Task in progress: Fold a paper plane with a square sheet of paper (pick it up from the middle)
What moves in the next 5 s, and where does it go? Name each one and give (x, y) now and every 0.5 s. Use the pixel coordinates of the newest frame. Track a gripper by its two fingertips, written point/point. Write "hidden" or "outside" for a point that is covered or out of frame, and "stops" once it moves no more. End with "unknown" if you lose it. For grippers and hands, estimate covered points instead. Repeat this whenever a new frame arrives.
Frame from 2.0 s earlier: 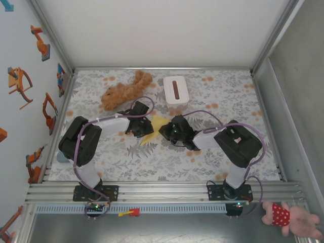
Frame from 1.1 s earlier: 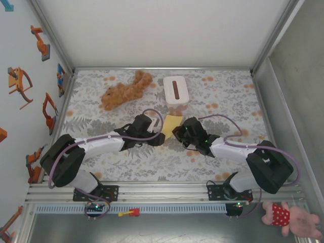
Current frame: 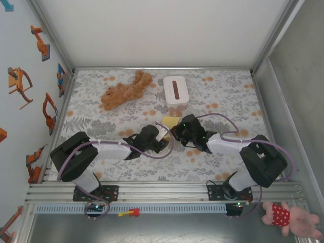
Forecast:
robot's left gripper: (162, 135)/(167, 141) (163, 136)/(166, 140) (163, 137)/(165, 140) (164, 139)/(165, 140) (165, 142)/(165, 142) stops
robot's right gripper: (171, 131)/(171, 132) (171, 132)/(171, 132) (171, 131)/(171, 132) (177, 124)/(182, 131) (180, 126)/(188, 132) (180, 127)/(188, 132) (180, 131)/(188, 135) (175, 136)/(184, 139) (171, 133)/(180, 136) stops

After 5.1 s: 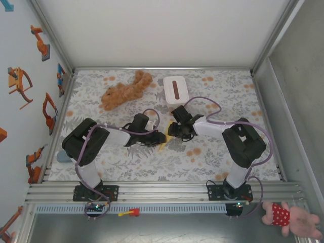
robot's left gripper: (165, 143)/(167, 142) (160, 143)/(164, 142) (160, 147)/(164, 146) (160, 147)/(163, 147) (159, 144)/(162, 144) (165, 141)/(166, 141) (167, 142)/(168, 142) stops

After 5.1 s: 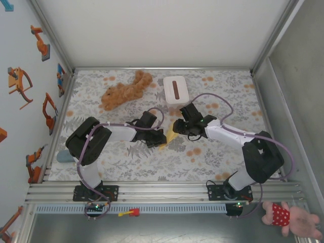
robot's left gripper: (167, 144)/(167, 144) (167, 144)/(167, 144) (167, 144)/(167, 144) (167, 144)/(167, 144) (169, 141)/(169, 141) (170, 142)/(170, 142) (169, 144)/(169, 144) (163, 149)/(163, 149) (156, 146)/(156, 146) (168, 141)/(168, 141) (171, 144)/(171, 144)
robot's right gripper: (175, 128)/(182, 130) (170, 133)/(171, 133) (171, 135)/(171, 136) (172, 136)/(173, 136) (172, 136)/(173, 136) (173, 136)/(173, 136) (173, 137)/(173, 137) (173, 137)/(173, 137) (173, 137)/(173, 137) (174, 139)/(174, 139) (174, 139)/(174, 139)

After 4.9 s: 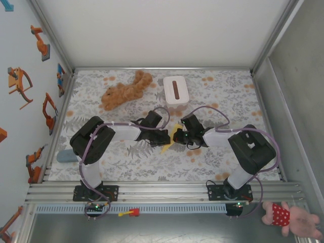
robot's left gripper: (170, 144)/(170, 144) (171, 144)/(171, 144) (171, 144)/(171, 144) (171, 144)/(171, 144) (171, 144)/(171, 144) (173, 142)/(173, 142) (177, 141)/(177, 141) stops
robot's right gripper: (174, 139)/(174, 139) (176, 138)/(176, 138) (177, 129)/(177, 130) (182, 131)/(182, 131) (184, 133)/(184, 133) (184, 133)/(184, 133) (183, 133)/(183, 133) (180, 136)/(181, 136) (185, 130)/(185, 130) (179, 136)/(179, 136) (178, 137)/(178, 137)

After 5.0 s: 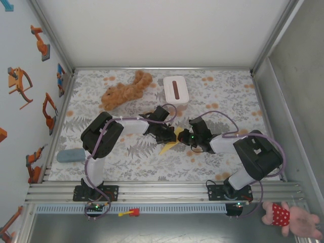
yellow folded paper: (174, 139) (174, 139) (175, 138) (175, 138) (175, 138) (175, 138) (174, 138) (174, 139) (174, 141) (169, 139) (159, 131)
robot's left gripper: (176, 143)/(176, 143) (176, 143)/(176, 143) (175, 143)/(176, 143) (156, 126)/(164, 124) (121, 131)/(137, 125) (115, 131)/(131, 126) (115, 132)/(131, 127) (115, 132)/(131, 127) (115, 132)/(131, 127) (116, 132)/(131, 127) (119, 133)/(133, 126)
robot's right gripper: (178, 137)/(178, 137) (188, 133)/(189, 133) (199, 128)/(199, 128) (192, 129)/(198, 132) (174, 131)/(184, 133) (170, 134)/(181, 136) (173, 135)/(181, 137) (175, 138)/(181, 139) (177, 140)/(180, 141) (175, 130)/(175, 130) (165, 128)/(165, 128)

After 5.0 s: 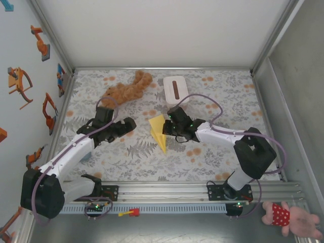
robot's left gripper: (119, 133)/(133, 126) (139, 138)/(149, 134) (153, 136)/(158, 134) (156, 134)/(156, 134) (151, 134)/(151, 134) (149, 139)/(150, 138) (145, 136)/(150, 135) (153, 138)/(158, 137) (159, 143)/(164, 142) stops
robot's right gripper: (165, 128)/(165, 128) (169, 134)/(169, 134) (168, 134)/(168, 134) (170, 133)/(170, 133) (170, 132)/(170, 132) (170, 135)/(170, 135) (170, 136)/(170, 136) (169, 135)/(169, 135) stops

